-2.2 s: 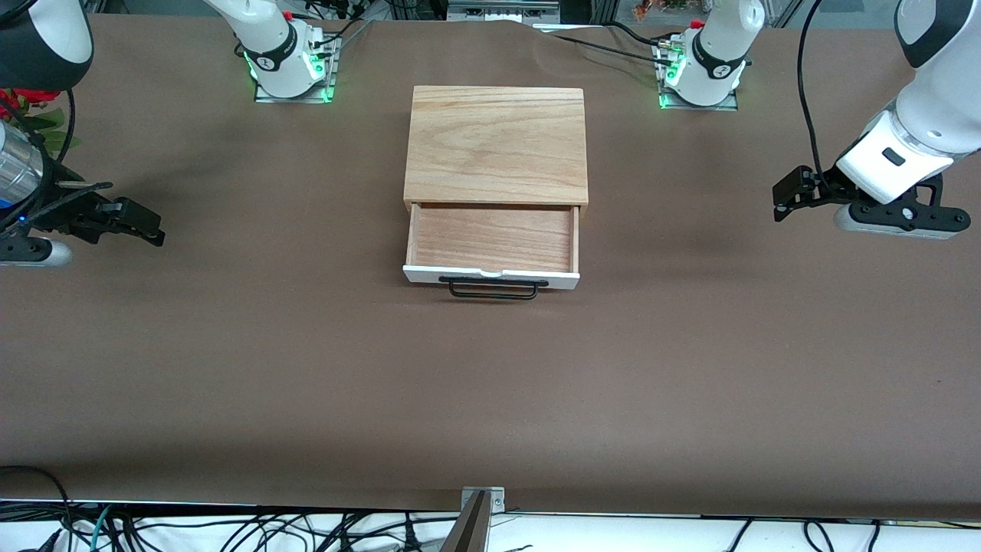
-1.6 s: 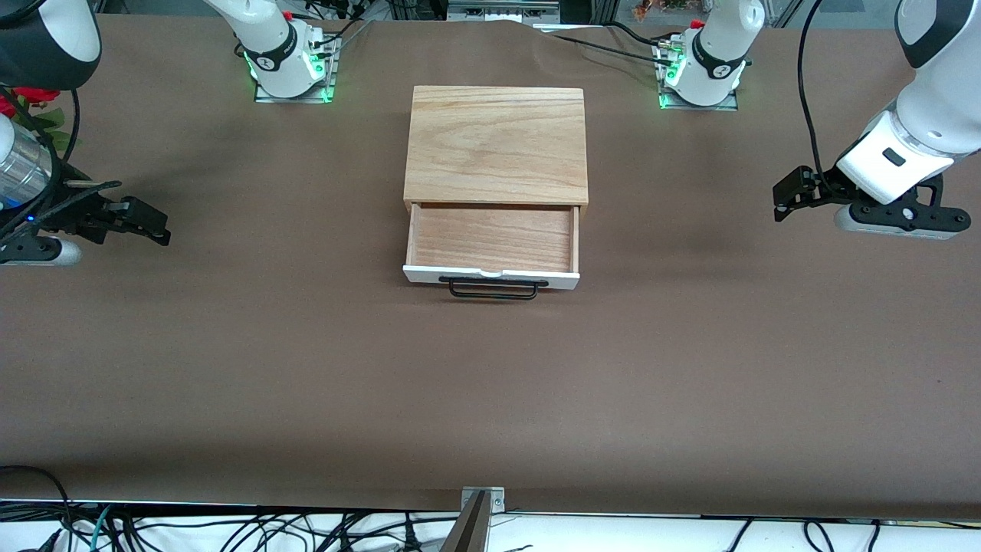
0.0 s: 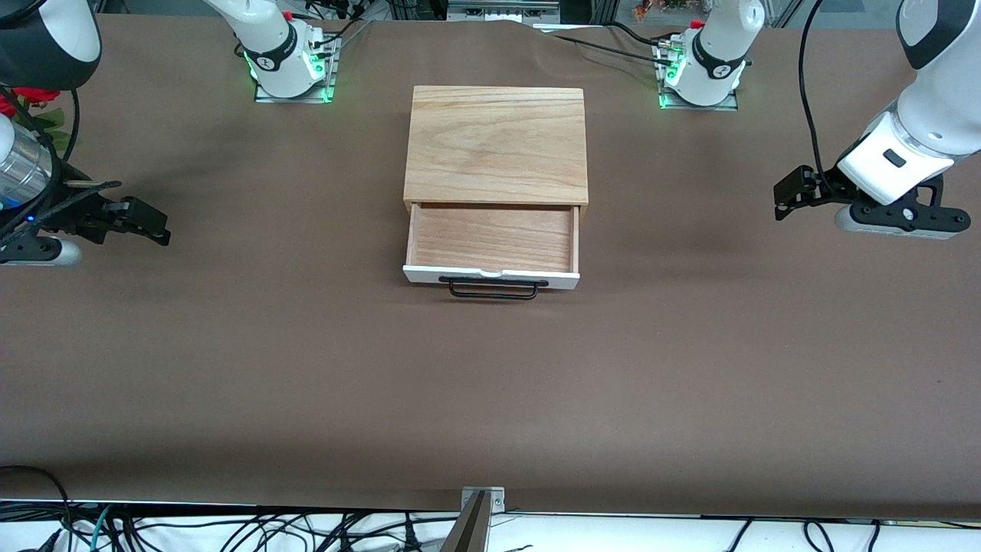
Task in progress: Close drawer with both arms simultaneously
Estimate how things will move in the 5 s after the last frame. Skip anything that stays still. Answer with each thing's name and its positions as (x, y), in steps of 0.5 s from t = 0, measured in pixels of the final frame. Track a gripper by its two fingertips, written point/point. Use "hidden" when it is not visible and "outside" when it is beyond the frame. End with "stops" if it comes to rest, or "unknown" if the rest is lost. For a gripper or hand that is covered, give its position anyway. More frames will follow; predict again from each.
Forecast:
robot's left gripper: (777, 215)/(838, 221) (778, 215)/(838, 221) (778, 215)/(838, 221) (778, 215)/(838, 221) (762, 215)/(819, 222) (677, 213)/(724, 228) (620, 246)/(651, 259) (568, 251)/(595, 272) (547, 286)/(575, 311) (533, 294)/(560, 314) (521, 283)/(550, 294)
robot's right gripper: (106, 239)/(165, 241) (106, 239)/(165, 241) (106, 239)/(165, 241) (130, 250)/(186, 251) (199, 282)/(251, 278) (273, 300)/(320, 294) (346, 305)/(388, 298) (365, 303)/(404, 296) (391, 293)/(429, 284) (399, 289)/(436, 280) (404, 288)/(441, 279)

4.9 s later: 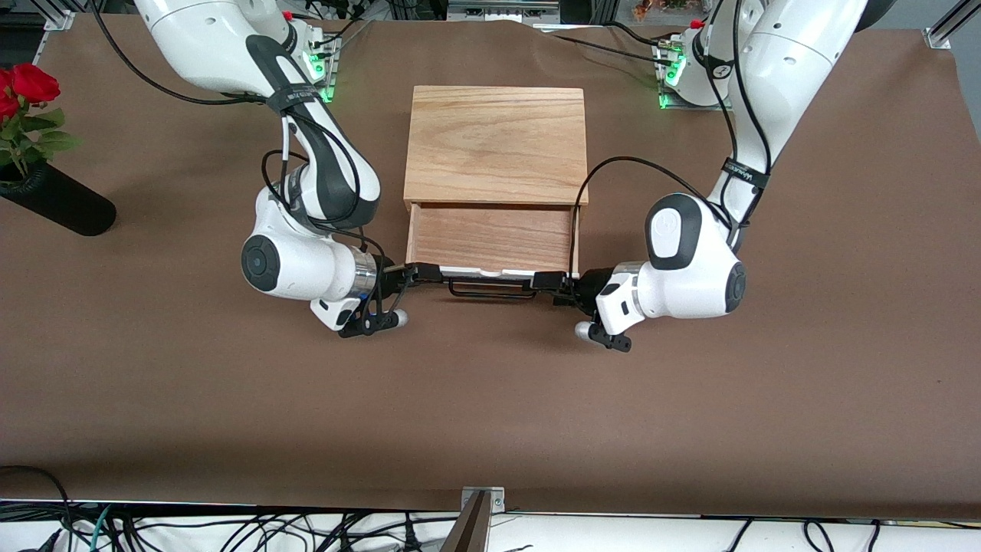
white-fronted wooden drawer: (494, 230) (494, 229) (494, 221) (495, 204) (495, 186) (496, 174) stops
robot's left gripper: (523, 286)/(552, 299) (519, 283)/(550, 290) (518, 279)/(552, 284) (518, 257)/(552, 262) (519, 238)/(553, 241) (516, 223)/(552, 224) (516, 219)/(553, 217) (516, 220)/(552, 219) (533, 247)/(574, 252) (585, 280)/(632, 286) (674, 279)/(731, 284)
robot's right gripper: (402, 288)/(439, 279) (406, 288)/(443, 279) (416, 283)/(453, 272) (422, 261)/(458, 249) (420, 247)/(456, 234) (416, 229)/(451, 216) (419, 222)/(454, 210) (421, 221)/(455, 210) (415, 236)/(450, 224) (392, 267)/(429, 254) (314, 307)/(356, 298)

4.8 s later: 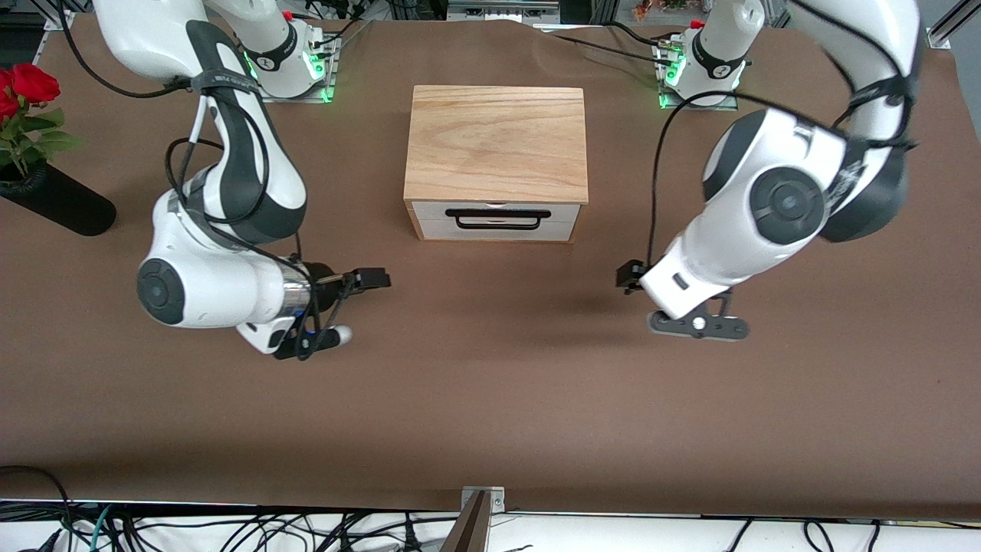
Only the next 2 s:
robot's left gripper: (630, 288)/(683, 294) (727, 254)/(789, 262) (767, 197)/(832, 202) stops
robot's right gripper: (345, 293)/(385, 282) (259, 337)/(302, 318) (207, 339)/(255, 318) (74, 311)/(134, 302) (41, 265)/(104, 258)

